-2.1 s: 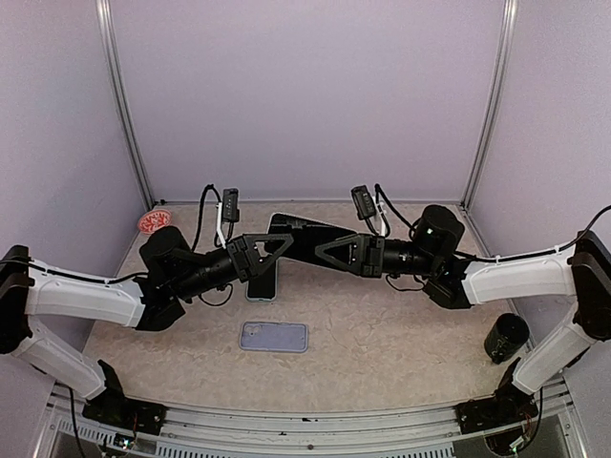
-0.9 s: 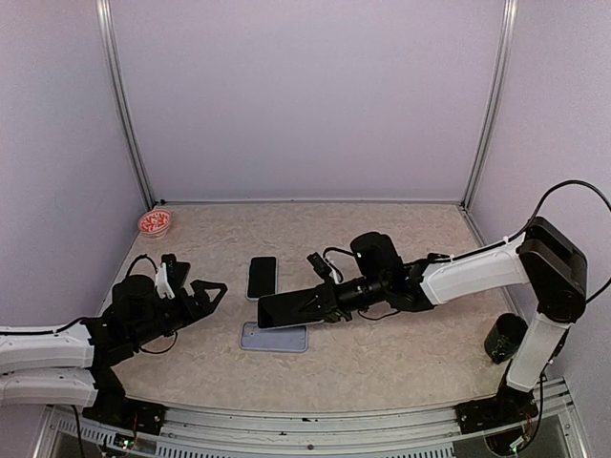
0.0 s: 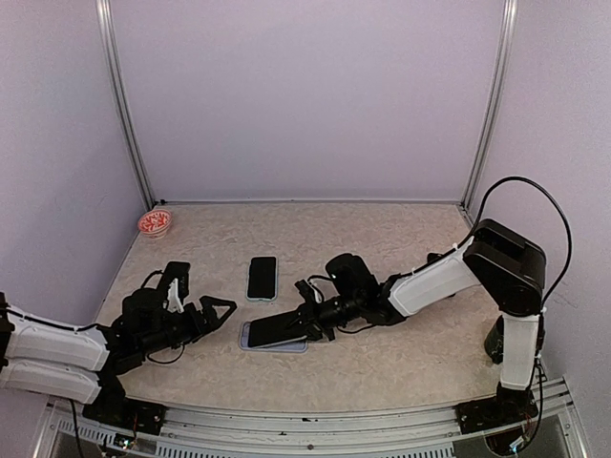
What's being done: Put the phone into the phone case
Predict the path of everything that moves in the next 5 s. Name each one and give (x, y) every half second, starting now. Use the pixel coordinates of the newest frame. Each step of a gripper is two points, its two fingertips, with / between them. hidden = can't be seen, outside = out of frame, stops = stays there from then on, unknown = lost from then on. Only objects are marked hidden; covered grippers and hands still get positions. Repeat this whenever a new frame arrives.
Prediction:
lavender phone case: (274, 337) (273, 337) (271, 338) (272, 336) (274, 337) (276, 338) (274, 330) (274, 330) (274, 328) stops
robot's left gripper: (216, 317)/(234, 304) (226, 328)/(245, 317) (234, 334)/(253, 322) (240, 333)/(259, 322) (241, 331)/(261, 319) (241, 328)/(261, 318) (237, 327)/(259, 317) (247, 328)/(266, 319) (255, 326)/(268, 319) (260, 326)/(267, 322) (263, 325)/(267, 322)

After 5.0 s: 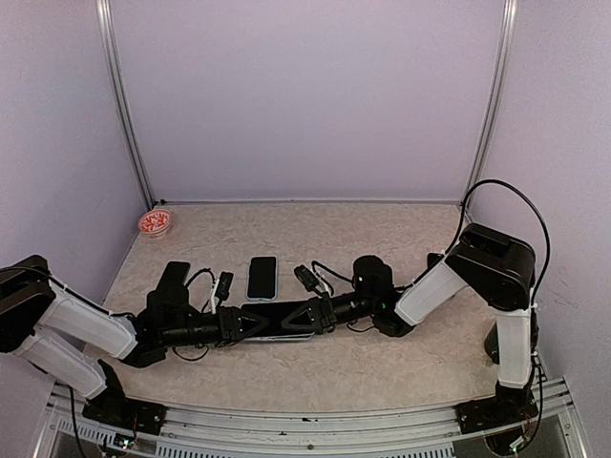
black phone with silver edge: (278, 319) (279, 317) (274, 310) (275, 311) (278, 311) (285, 316) (286, 318) (286, 319) (287, 313) (290, 301) (291, 296)
lavender phone case: (277, 324) (278, 321) (274, 313) (275, 312) (278, 311) (285, 315) (286, 317) (286, 319) (287, 313) (290, 301) (291, 296)
robot's left gripper: (263, 324)/(267, 322) (266, 318)/(267, 318) (261, 312)/(262, 312) (262, 312)/(264, 312) (264, 310)/(264, 311) (271, 315)/(270, 316) (273, 314)/(272, 315) (273, 302)/(273, 307) (278, 303)/(278, 310) (285, 306)/(283, 314) (286, 306)/(285, 310)
robot's right gripper: (282, 326)/(283, 327) (286, 320)/(288, 324) (308, 310)/(313, 312) (329, 306)/(333, 302) (342, 319)/(334, 308) (333, 322)/(320, 308) (320, 318)/(318, 317) (318, 319)/(317, 318) (316, 315)/(316, 314) (320, 299)/(320, 299) (321, 296)/(321, 296)

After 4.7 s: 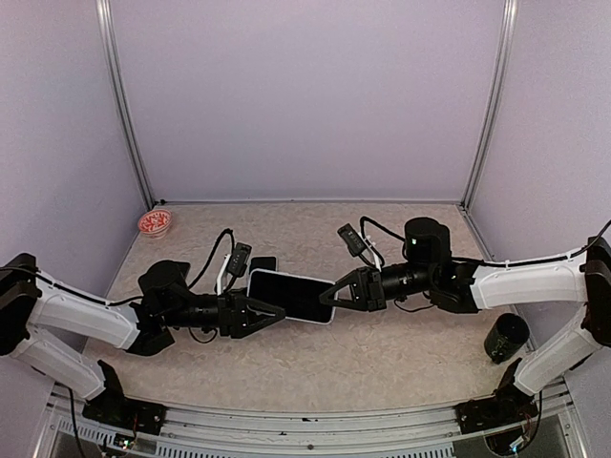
black phone with silver edge: (291, 297) (290, 296) (288, 295) (287, 294) (286, 294) (285, 295) (285, 296) (295, 299) (302, 301) stops
lavender phone case: (291, 297) (290, 296) (288, 295) (287, 294) (286, 294) (285, 295) (285, 296) (295, 299) (302, 301) stops
robot's left gripper: (286, 306)/(284, 314) (285, 306)/(285, 307) (283, 305)/(283, 306) (282, 304)/(282, 305) (281, 305)/(281, 306) (277, 308)/(278, 309) (279, 306)/(280, 307) (288, 304)/(290, 304) (294, 312)/(296, 313) stops
robot's right gripper: (321, 297)/(321, 297) (321, 296)/(321, 295) (326, 300)/(324, 297) (320, 311)/(319, 310) (316, 315)/(316, 315) (321, 310)/(329, 300) (340, 306)/(358, 269) (320, 322)/(335, 275) (313, 328)/(325, 279) (305, 333)/(317, 285) (299, 333)/(312, 287)

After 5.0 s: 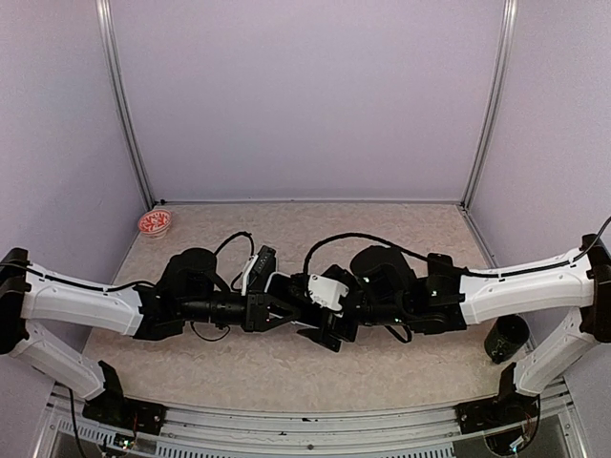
black phone with silver edge: (305, 302) (305, 304) (307, 307) (309, 305) (309, 297) (308, 288) (307, 278) stops
lavender phone case: (305, 302) (305, 304) (307, 307) (309, 305) (309, 297) (308, 288) (307, 279) stops
robot's left gripper: (298, 312)/(299, 313) (298, 314)/(300, 315) (298, 314)/(304, 316) (265, 269)/(280, 270) (198, 271)/(220, 256) (184, 280)/(209, 262) (178, 285)/(202, 266) (176, 285)/(199, 265) (174, 287)/(196, 268) stops
robot's right gripper: (299, 333)/(312, 287) (300, 330)/(314, 288) (303, 330)/(314, 294) (306, 330)/(321, 295) (314, 308)/(338, 285) (308, 288)/(337, 280) (294, 278)/(322, 277) (292, 278)/(320, 279) (291, 277)/(319, 279) (290, 280)/(319, 281) (288, 281)/(321, 282)

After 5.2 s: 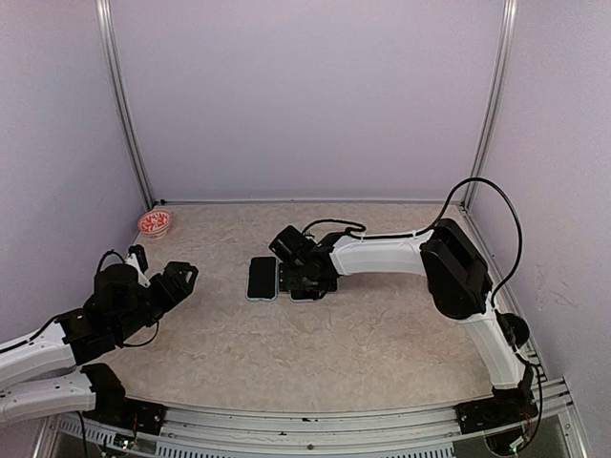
robot's left gripper: (172, 289)/(195, 269) (172, 293)/(196, 273) (169, 294)/(193, 273) (169, 295)/(193, 274) (168, 294)/(192, 274) (167, 294)/(192, 273) (167, 294)/(192, 273) (164, 295)/(189, 273) (150, 297)/(175, 272) (142, 298)/(167, 272) (144, 304)/(169, 279)
robot's right gripper: (288, 281)/(323, 281) (285, 267)/(322, 266) (288, 265)/(324, 265) (288, 268)/(324, 267) (286, 271)/(321, 271) (288, 271)/(319, 271) (288, 271)/(318, 271) (293, 273)/(329, 270) (323, 271)/(361, 266) (337, 281)/(374, 274) (339, 288)/(373, 281)

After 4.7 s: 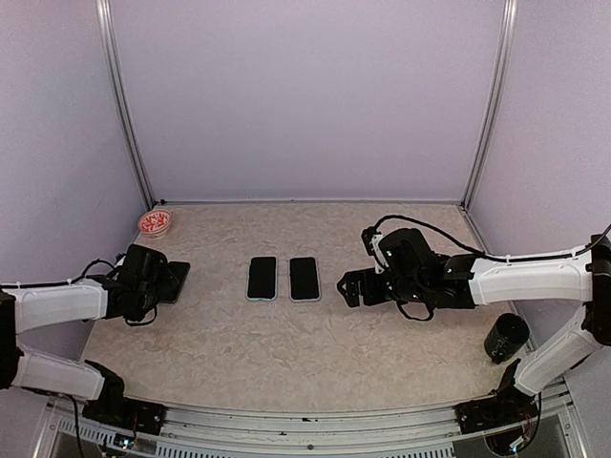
robot's left gripper: (141, 301)/(167, 276) (149, 307)/(174, 282) (156, 307)/(180, 282) (158, 307)/(182, 282) (164, 307)/(187, 283) (159, 304)/(183, 280) (144, 280)/(168, 254) (146, 287)/(169, 263) (158, 285)/(181, 261) (165, 285)/(191, 264) (166, 288)/(196, 272)

